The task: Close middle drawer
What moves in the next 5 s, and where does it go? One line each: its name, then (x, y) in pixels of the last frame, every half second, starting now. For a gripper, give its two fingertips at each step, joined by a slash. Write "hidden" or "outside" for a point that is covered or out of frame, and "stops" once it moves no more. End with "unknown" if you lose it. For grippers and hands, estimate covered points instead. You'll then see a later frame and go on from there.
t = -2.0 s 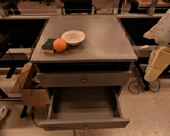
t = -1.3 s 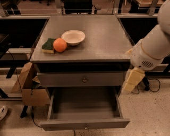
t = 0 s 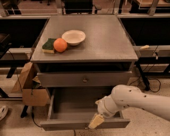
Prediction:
gray drawer with round knob: (85, 107) (85, 107) (85, 107) (85, 107) (85, 106) (85, 105) (85, 103) (85, 99) stops
robot gripper: (89, 127)/(91, 128) (90, 126)/(92, 127) (94, 126)/(96, 127) (94, 127)/(96, 128) (93, 125)/(96, 127) (92, 122)/(94, 124) (89, 124)/(91, 125) (86, 130)/(88, 131) (87, 131)/(88, 132) (87, 122)/(89, 124) (88, 117)/(90, 118)

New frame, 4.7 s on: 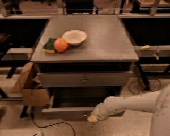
gray drawer with round knob: (85, 99) (85, 98) (84, 97) (84, 96) (84, 96) stops
robot gripper: (88, 119)/(90, 121) (88, 116)/(90, 117) (89, 113)/(91, 115) (86, 121)/(88, 123) (84, 127)/(86, 129) (85, 125)/(87, 127) (88, 118)/(90, 120) (89, 114)/(92, 116) (90, 112)/(92, 114) stops

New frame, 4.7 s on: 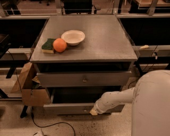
robot gripper: (90, 112)/(92, 114) (90, 112)/(93, 114) (89, 115)/(91, 117) (87, 120)/(89, 122) (87, 121)/(89, 123) (89, 117)/(91, 119) (91, 112)/(93, 113) (92, 110)/(94, 111) stops

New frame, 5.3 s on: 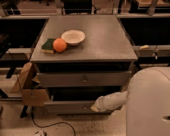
gray drawer with round knob: (84, 93) (84, 92) (84, 90) (84, 90) (84, 90) (84, 90) (84, 90) (84, 90) (84, 90) (84, 89) (84, 87)
robot gripper: (91, 108)/(93, 109) (89, 112)/(91, 114) (87, 118)/(89, 120) (88, 117)/(90, 119) (88, 115)/(90, 117) (91, 108)/(93, 110) (90, 103)/(92, 104) (90, 102)/(92, 104) (90, 103)/(92, 105) (88, 105)/(90, 107) (85, 112)/(87, 113)

